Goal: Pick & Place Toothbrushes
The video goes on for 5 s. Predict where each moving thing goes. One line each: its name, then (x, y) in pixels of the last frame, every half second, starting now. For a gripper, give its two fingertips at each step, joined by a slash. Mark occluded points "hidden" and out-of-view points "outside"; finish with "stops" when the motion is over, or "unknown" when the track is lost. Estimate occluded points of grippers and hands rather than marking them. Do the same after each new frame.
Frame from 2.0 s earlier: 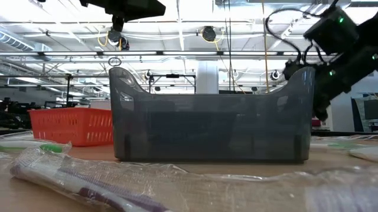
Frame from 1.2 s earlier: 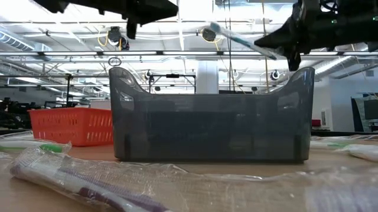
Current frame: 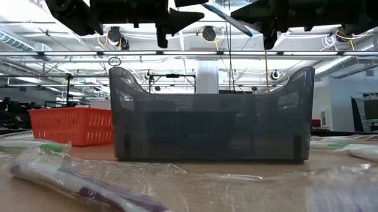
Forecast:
blue wrapped toothbrush: (223, 16) (220, 18) (219, 20) (212, 26) (197, 38) (184, 49) (185, 55) (186, 61) (187, 73) (187, 81) (187, 81)
robot's left gripper: (204, 13)/outside (203, 11)/outside (206, 3)/(206, 2) (206, 6)/(207, 5) (195, 20)/(195, 20) (186, 36)/(186, 36) (183, 44)/(183, 44) (191, 60)/(192, 60) (195, 75)/(196, 74) (193, 83)/(194, 82) (190, 85)/(194, 81)
robot's right gripper: (229, 23)/(229, 23) (226, 28)/(226, 28) (226, 30)/(226, 30) (227, 34)/(227, 35) (235, 39)/(235, 44) (236, 45)/(236, 49) (237, 46)/(236, 50) (237, 49)/(237, 53) stops

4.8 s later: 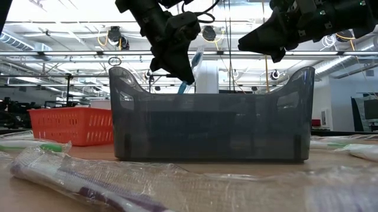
pale plastic bin: (135, 120) (135, 120) (135, 120) (135, 120) (140, 120) (149, 120) (157, 120) (161, 120) (161, 120) (161, 120) hidden
robot's left gripper: (191, 84)/(192, 83) (193, 83)/(198, 78) (179, 90)/(188, 86) (169, 100)/(179, 96) (173, 112)/(183, 108) (185, 107)/(196, 101) (195, 101)/(205, 95) (193, 101)/(203, 95) (178, 99)/(187, 95) (185, 112)/(185, 112) (200, 110)/(200, 110)

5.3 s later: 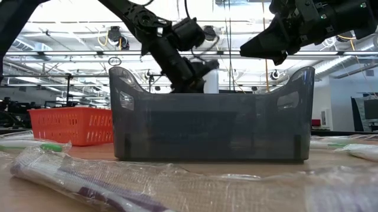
red plastic basket: (77, 126) (77, 126) (77, 126) (77, 126) (77, 126) (77, 126) (77, 126) (77, 126) (92, 126) (108, 126) (111, 126)
robot's left gripper: (206, 114)/(207, 113) (216, 110)/(217, 110) (215, 104)/(216, 104) (164, 78)/(165, 77) (107, 83)/(108, 83) (70, 106)/(71, 106) (64, 105)/(65, 105) (62, 122)/(63, 122) (91, 123)/(92, 123) (126, 122)/(126, 123) (125, 123)/(125, 123)

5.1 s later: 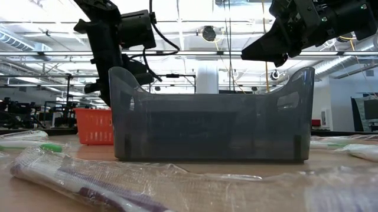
pink wrapped toothbrush: (350, 139) (350, 139) (350, 139) (350, 139) (350, 139) (350, 139) (350, 139) (350, 139) (355, 140) (355, 131) (321, 89)
red plastic basket: (112, 126) (120, 127) stops
robot's left gripper: (127, 122)/(127, 122) (140, 118)/(140, 118) (134, 109)/(135, 109) (137, 82)/(137, 82) (144, 76)/(144, 76) (151, 70)/(151, 70) (153, 68)/(153, 68) (155, 67)/(155, 66) (155, 66)/(156, 66) (166, 55)/(166, 54) (186, 23)/(186, 22)
robot's right gripper: (241, 61)/(241, 64) (241, 61)/(241, 64) (241, 62)/(241, 65) (271, 93)/(271, 96) (328, 119)/(328, 122) (356, 132)/(357, 134) (364, 140)/(365, 141) (371, 146)/(372, 148) (365, 154)/(366, 154) (349, 144)/(349, 144) (287, 82)/(287, 83)

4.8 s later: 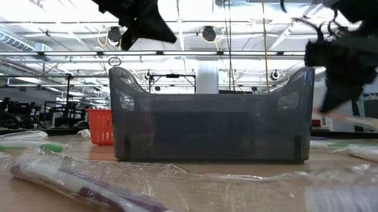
pink wrapped toothbrush: (346, 118) (285, 45) (257, 25) (250, 29) (246, 32) (244, 33) (242, 34) (227, 45) (196, 66) (186, 84) (186, 92)
robot's left gripper: (176, 40)/(177, 39) (197, 9)/(200, 0) (220, 5)/outside outside (243, 3)/outside (242, 5)/outside (245, 3)/(245, 2) (228, 7)/(228, 7) (204, 47)/(204, 47) (198, 68)/(198, 68) (199, 78)/(200, 77)
robot's right gripper: (320, 119)/(320, 120) (260, 29)/(260, 29) (246, 25)/(245, 26) (242, 31)/(242, 31) (241, 35)/(241, 35) (241, 35)/(241, 36) (241, 36)/(241, 38) (242, 38)/(241, 44) (243, 41)/(242, 47) stops

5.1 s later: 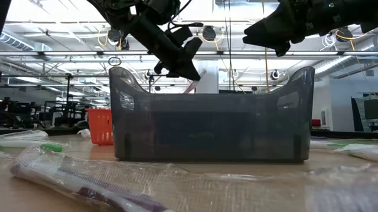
robot's left gripper: (199, 78)/(199, 78) (195, 80)/(200, 79) (172, 80)/(176, 82) (159, 95)/(162, 95) (151, 113)/(155, 113) (148, 129)/(150, 130) (146, 136)/(147, 136) (140, 129)/(140, 129) (144, 107)/(144, 107) (138, 124)/(141, 126) (135, 126)/(138, 128)
robot's right gripper: (243, 42)/(242, 48) (243, 42)/(242, 48) (244, 44)/(243, 50) (244, 44)/(243, 50) (244, 45)/(243, 50) (243, 46)/(242, 51) (243, 46)/(242, 51) (243, 46)/(242, 51) (244, 50)/(243, 55) stops

